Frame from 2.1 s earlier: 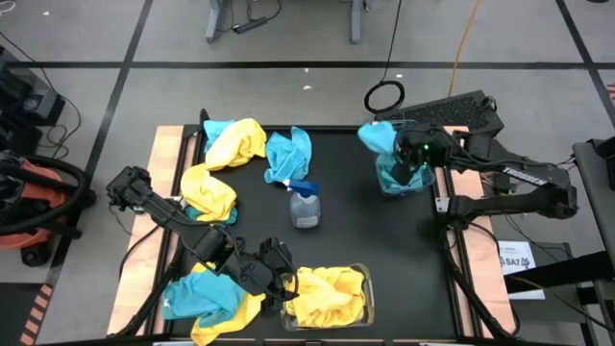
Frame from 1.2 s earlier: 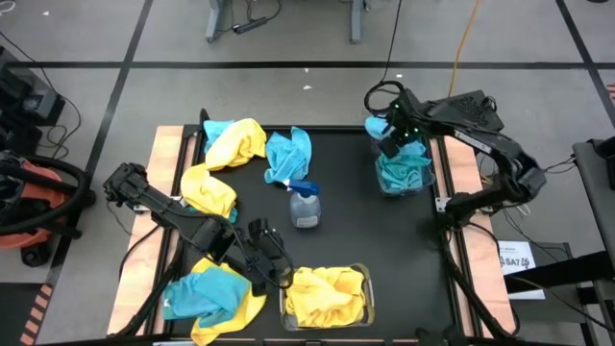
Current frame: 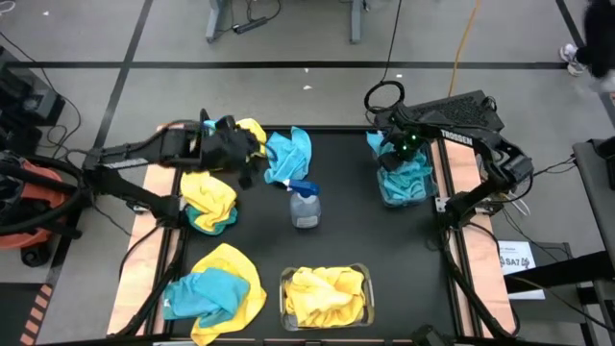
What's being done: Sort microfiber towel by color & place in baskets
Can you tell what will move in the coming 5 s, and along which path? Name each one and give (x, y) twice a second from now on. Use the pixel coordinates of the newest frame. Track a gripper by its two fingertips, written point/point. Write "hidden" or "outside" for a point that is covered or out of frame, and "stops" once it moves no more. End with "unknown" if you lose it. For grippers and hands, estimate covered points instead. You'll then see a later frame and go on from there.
blue microfiber towel: (288, 156) (288, 156) (288, 156) (288, 154) (289, 148) (290, 142) (303, 140) (318, 138) (333, 137) (339, 145) (341, 149)
robot's left gripper: (254, 137)/(263, 158) (259, 132)/(264, 151) (278, 146)/(280, 162) (288, 154)/(290, 169) (286, 160)/(288, 167) (289, 149)/(290, 150) (298, 119)/(298, 119) (319, 124)/(319, 126) (332, 136)/(332, 137) (337, 146)/(337, 147) (340, 148)/(339, 149)
robot's right gripper: (389, 168)/(395, 165) (389, 161)/(398, 156) (394, 157)/(401, 152) (401, 162)/(407, 157) (400, 166)/(404, 160) (398, 163)/(401, 156) (388, 147)/(390, 135) (371, 132)/(373, 115) (350, 144)/(353, 120) (339, 150)/(345, 124) (330, 156)/(336, 133)

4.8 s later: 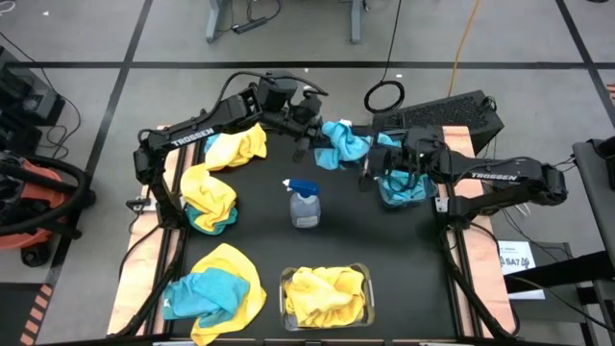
blue microfiber towel: (341, 145) (341, 156) (349, 151) (379, 138) (396, 143) (403, 155) (403, 163) stops
robot's left gripper: (339, 144)/(339, 145) (345, 158)/(344, 160) (345, 143)/(343, 155) (326, 118)/(327, 131) (297, 126)/(300, 139) (295, 147)/(295, 161) (289, 159)/(288, 176) (272, 153)/(270, 171) (271, 152)/(270, 170) (267, 153)/(266, 171) (259, 157)/(259, 175)
robot's right gripper: (333, 159)/(338, 134) (326, 151)/(332, 134) (338, 140)/(338, 139) (368, 122)/(368, 122) (395, 126)/(395, 126) (400, 140)/(400, 140) (398, 155)/(398, 155) (396, 168)/(397, 167) (396, 166)/(402, 160) (398, 160)/(407, 152) (400, 159)/(408, 152)

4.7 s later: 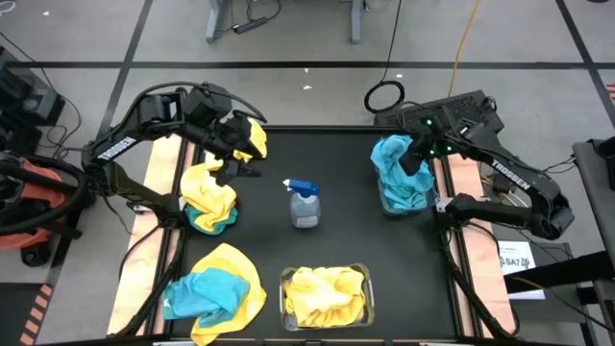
blue microfiber towel: (205, 296) (205, 296) (205, 296) (205, 296) (205, 296) (207, 297) (210, 298) (213, 299) (255, 263) (308, 218) (333, 195)
robot's left gripper: (261, 156)/(260, 174) (258, 159)/(258, 177) (241, 183)/(240, 202) (229, 213)/(230, 233) (232, 259)/(232, 278) (223, 290)/(223, 310) (226, 288)/(228, 306) (223, 296)/(224, 297) (250, 246)/(250, 246) (305, 201)/(305, 202) (343, 181)/(343, 182)
robot's right gripper: (400, 160)/(409, 152) (403, 158)/(404, 157) (396, 169)/(396, 169) (390, 174)/(393, 172) (398, 157)/(405, 147) (413, 136)/(418, 120) (419, 137)/(423, 120) (419, 139)/(424, 122) (420, 157)/(418, 139) (423, 170)/(415, 153) (405, 173)/(395, 153)

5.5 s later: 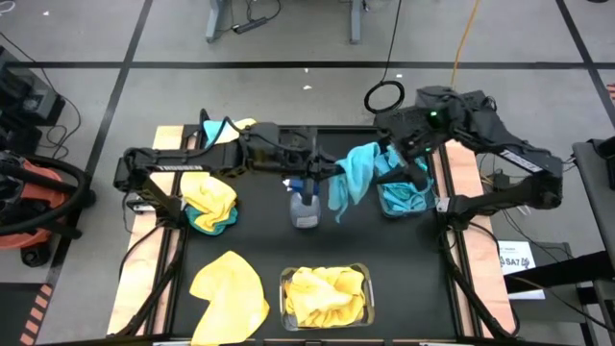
blue microfiber towel: (353, 177) (344, 182) (354, 174) (386, 161) (399, 166) (401, 172) stops
robot's left gripper: (349, 165)/(349, 166) (349, 165)/(349, 167) (334, 155)/(335, 172) (274, 154)/(278, 172) (241, 171)/(246, 187) (242, 212)/(243, 229) (240, 254)/(240, 271) (240, 286)/(238, 304) (246, 295)/(245, 313) (244, 298)/(244, 315) (244, 305)/(244, 307)
robot's right gripper: (373, 182)/(361, 161) (346, 179)/(341, 167) (357, 166)/(357, 165) (396, 155)/(396, 154) (416, 150)/(417, 149) (407, 174)/(408, 173) (406, 184)/(406, 184) (405, 186)/(406, 186) (400, 192)/(400, 191) (395, 195)/(401, 190) (395, 181)/(405, 172)

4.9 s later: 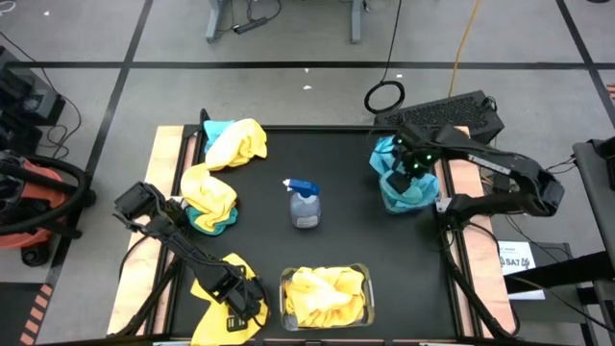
yellow microfiber towel: (230, 300) (229, 301) (227, 301) (256, 267) (282, 247) (307, 227) (327, 224) (321, 223) (318, 216) (318, 213) (334, 208)
robot's left gripper: (245, 302)/(245, 308) (246, 303)/(246, 303) (243, 282)/(243, 282) (261, 251)/(261, 251) (275, 232)/(275, 232) (297, 211)/(297, 211) (321, 199)/(321, 200) (335, 194)/(335, 194) (347, 191)/(347, 191) (347, 191)/(347, 191) (344, 195)/(344, 195)
robot's right gripper: (395, 187)/(405, 178) (396, 159)/(406, 149) (399, 156)/(405, 145) (392, 169)/(390, 154) (380, 188)/(372, 171) (363, 206)/(350, 188) (354, 214)/(341, 195) (335, 225)/(319, 198) (321, 223)/(305, 196) (316, 214)/(312, 208) (335, 204)/(335, 204)

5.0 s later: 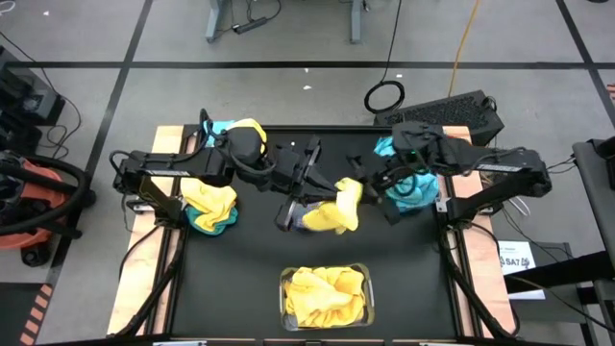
yellow microfiber towel: (334, 208) (364, 181) (391, 153) (394, 158) (395, 168) (396, 174) (396, 177) (395, 177) (393, 176) (391, 180) (387, 197)
robot's left gripper: (344, 195)/(344, 195) (341, 190)/(341, 196) (341, 164)/(341, 193) (318, 176)/(317, 198) (284, 184)/(284, 205) (257, 183)/(258, 203) (243, 192)/(244, 210) (222, 196)/(226, 213) (222, 198)/(227, 213) (225, 199)/(230, 215) (237, 201)/(242, 216)
robot's right gripper: (335, 204)/(335, 204) (368, 176)/(368, 176) (392, 147)/(392, 146) (397, 138)/(397, 138) (396, 160)/(396, 160) (400, 180)/(400, 180) (397, 185)/(398, 185) (390, 182)/(399, 178) (389, 175)/(398, 169) (388, 164)/(389, 163) (389, 182)/(388, 182)

